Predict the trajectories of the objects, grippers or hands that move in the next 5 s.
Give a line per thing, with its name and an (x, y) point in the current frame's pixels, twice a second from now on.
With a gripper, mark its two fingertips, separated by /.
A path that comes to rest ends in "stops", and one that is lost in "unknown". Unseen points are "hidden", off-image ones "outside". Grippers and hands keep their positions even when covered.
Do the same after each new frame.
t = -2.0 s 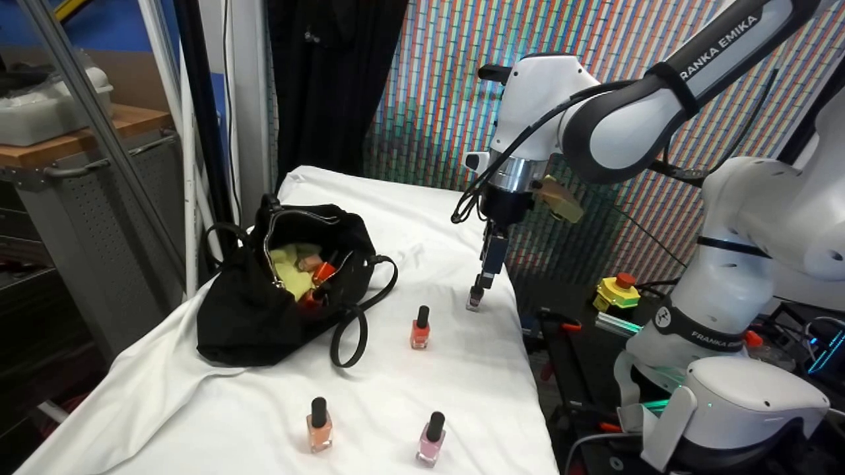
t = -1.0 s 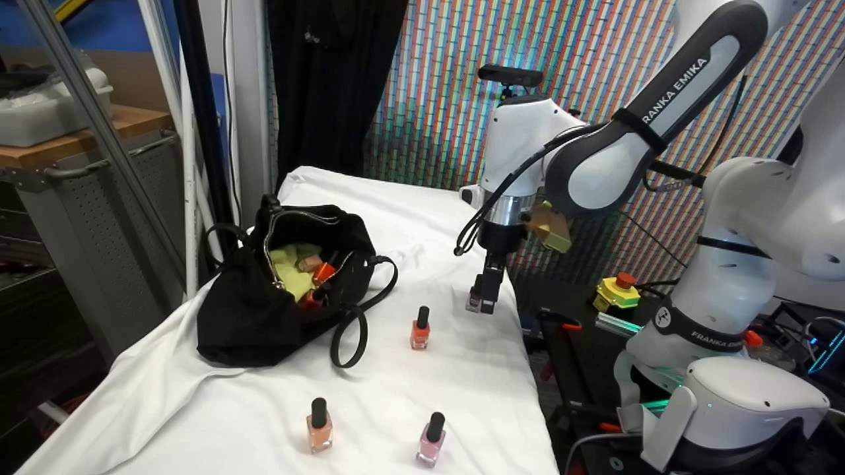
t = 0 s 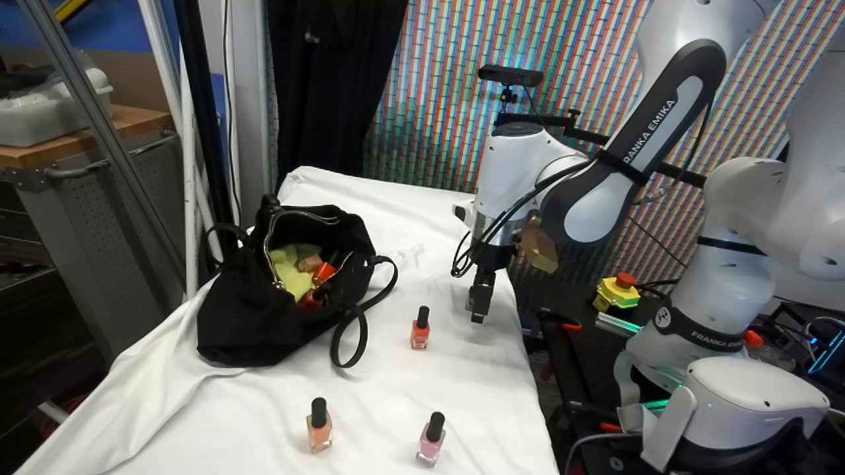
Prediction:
mauve nail polish bottle: (474, 297) (474, 297) (474, 297) (474, 297) (470, 285) (437, 260) (385, 228) (322, 246) (296, 254) (312, 269) (312, 269)
gripper: (480, 291)/(477, 320) (477, 290)/(474, 319) (476, 296)/(474, 316) (476, 297)/(474, 311) (479, 292)/(478, 306) (448, 253)/(445, 267) (390, 227)/(385, 241) (327, 243)/(321, 259) (296, 246)/(288, 262) (299, 229)/(284, 257) (334, 214)/(323, 243)

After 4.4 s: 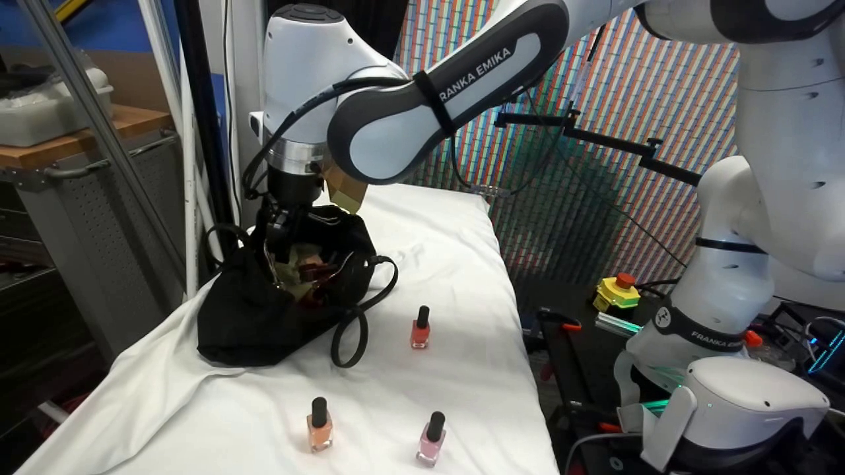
gripper: (296, 234)/(283, 260) (325, 215)/(312, 245) (374, 217)/(368, 246) (419, 242)/(420, 273) (437, 270)/(443, 304) (437, 300)/(445, 339) (427, 308)/(434, 349) (424, 303)/(428, 344) (423, 298)/(426, 339) (411, 308)/(415, 348) (405, 306)/(409, 345)

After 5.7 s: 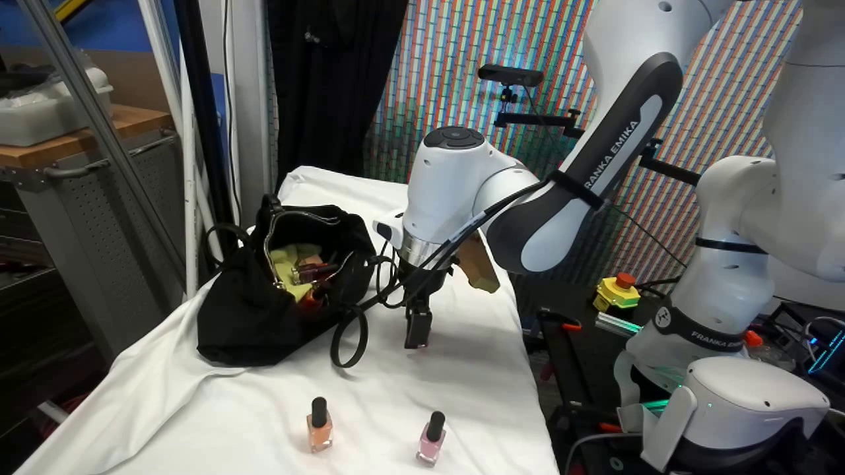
gripper: (406, 307)/(410, 346) (406, 307)/(411, 346) (407, 308)/(413, 347) (410, 309)/(418, 350) (411, 309)/(419, 351) (414, 308)/(421, 350) (418, 307)/(424, 349) (419, 312)/(426, 353) (417, 309)/(423, 347) (415, 313)/(424, 352) (413, 315)/(425, 354)

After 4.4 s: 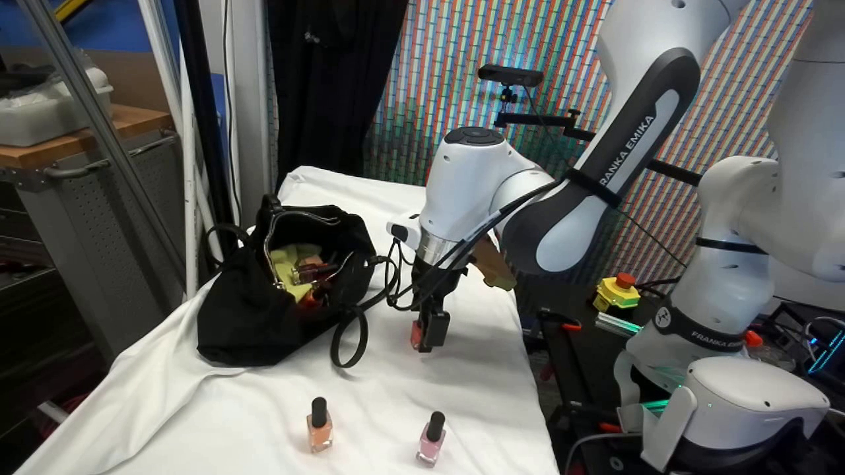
red nail polish bottle: (420, 329) (419, 328) (418, 328) (406, 317) (374, 286) (341, 255) (319, 255) (302, 272) (289, 284) stops
gripper: (415, 312)/(424, 350) (413, 315)/(425, 354) (414, 321)/(423, 353) (413, 327)/(418, 344) (396, 301)/(400, 318) (348, 251)/(348, 267) (301, 240)/(296, 255) (284, 228)/(272, 258) (307, 230)/(294, 264) (359, 238)/(352, 272) (413, 275)/(414, 312)

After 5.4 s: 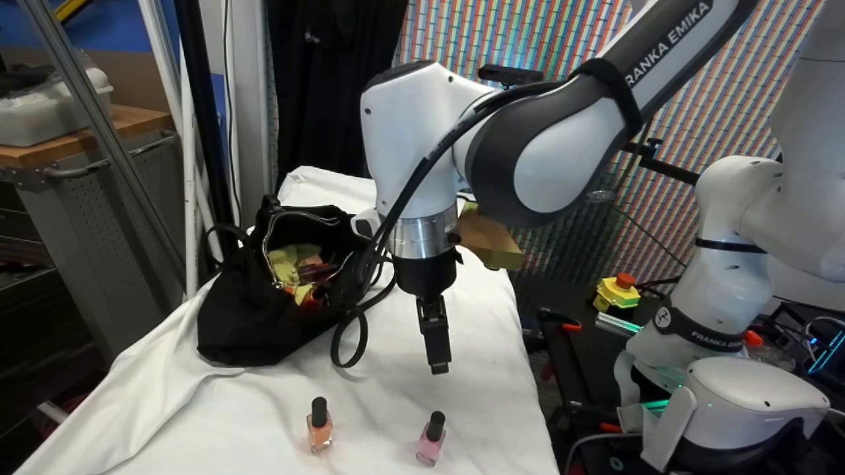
gripper: (430, 321)/(439, 366) (434, 349)/(450, 399) (420, 366)/(433, 417) (412, 380)/(420, 434) (423, 400)/(431, 460) (418, 405)/(426, 469) (414, 401)/(421, 465) (430, 400)/(443, 465) (425, 400)/(439, 464) (419, 397)/(430, 460) (418, 407)/(425, 455)

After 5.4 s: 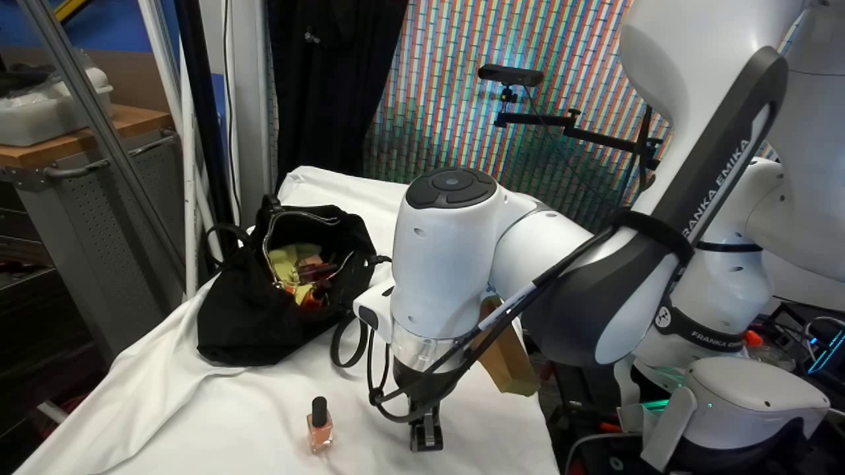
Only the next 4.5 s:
pink nail polish bottle: (430, 430) (405, 372) (380, 315) (347, 274) (309, 244) (306, 259) (314, 280) stops
gripper: (415, 421)/(418, 448) (428, 408)/(433, 434) (386, 333)/(385, 354) (335, 251)/(327, 266) (300, 233)/(289, 246) (287, 231)/(266, 254) (294, 229)/(267, 259) (326, 253)/(304, 289) (374, 294)/(363, 340) (385, 342)/(378, 403)

